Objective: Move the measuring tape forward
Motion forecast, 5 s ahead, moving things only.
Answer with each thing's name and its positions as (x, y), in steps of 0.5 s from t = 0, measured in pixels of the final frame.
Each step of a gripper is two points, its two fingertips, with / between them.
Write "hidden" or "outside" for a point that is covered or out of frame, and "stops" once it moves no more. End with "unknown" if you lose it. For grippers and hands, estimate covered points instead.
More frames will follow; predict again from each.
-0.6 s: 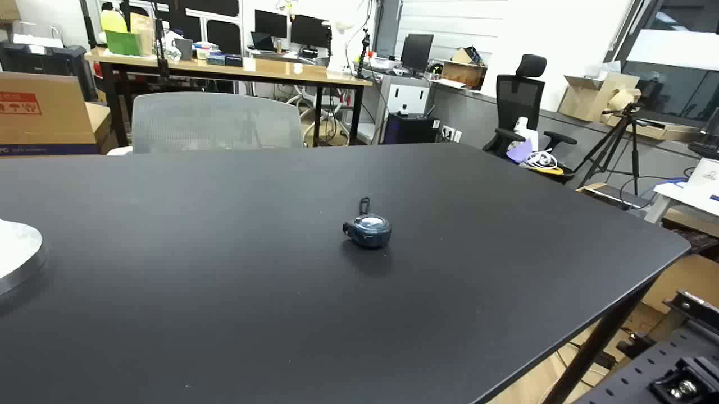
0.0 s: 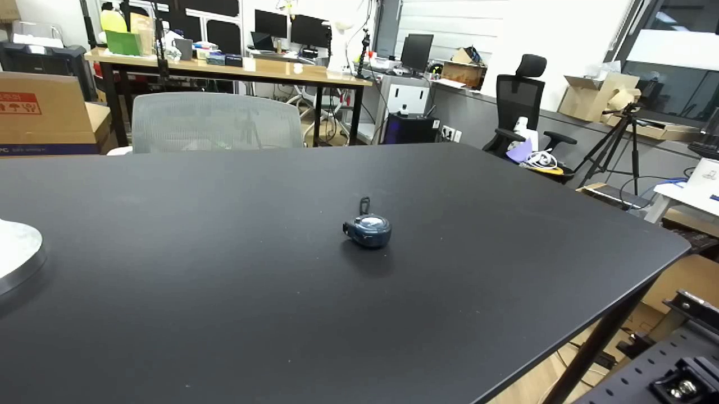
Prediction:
dark blue measuring tape: (368, 230) (368, 230) (368, 230) (368, 230) (368, 230) (368, 230) (368, 230) (368, 230) (364, 231) (359, 231) (362, 216)
gripper: outside outside (634, 65)/(596, 60) (491, 101)/(450, 100) (450, 145)/(409, 150) (445, 157)/(405, 165) (424, 188)/(388, 204) (400, 202)/(365, 222) (390, 215)/(356, 235) (371, 229)/(343, 241) (372, 215)/(341, 220)

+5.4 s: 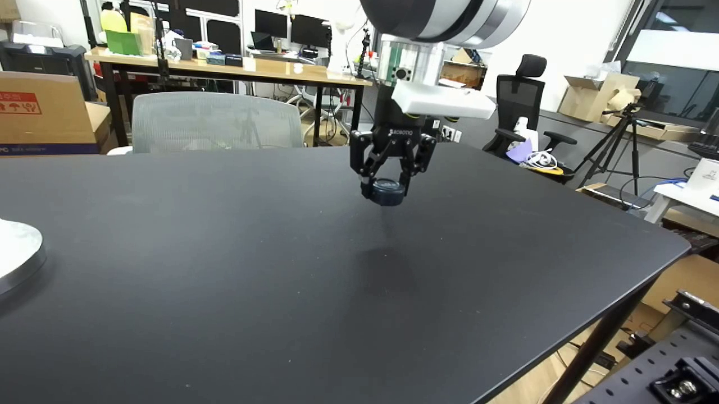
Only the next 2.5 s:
dark blue measuring tape: (384, 191) (419, 201) (434, 224) (435, 238) (437, 249) (437, 250)
gripper: (399, 194)/(368, 196) (434, 202)/(402, 206) (447, 224)/(414, 230) (448, 237)/(416, 244) (452, 247)/(419, 254) (457, 240)/(411, 249)

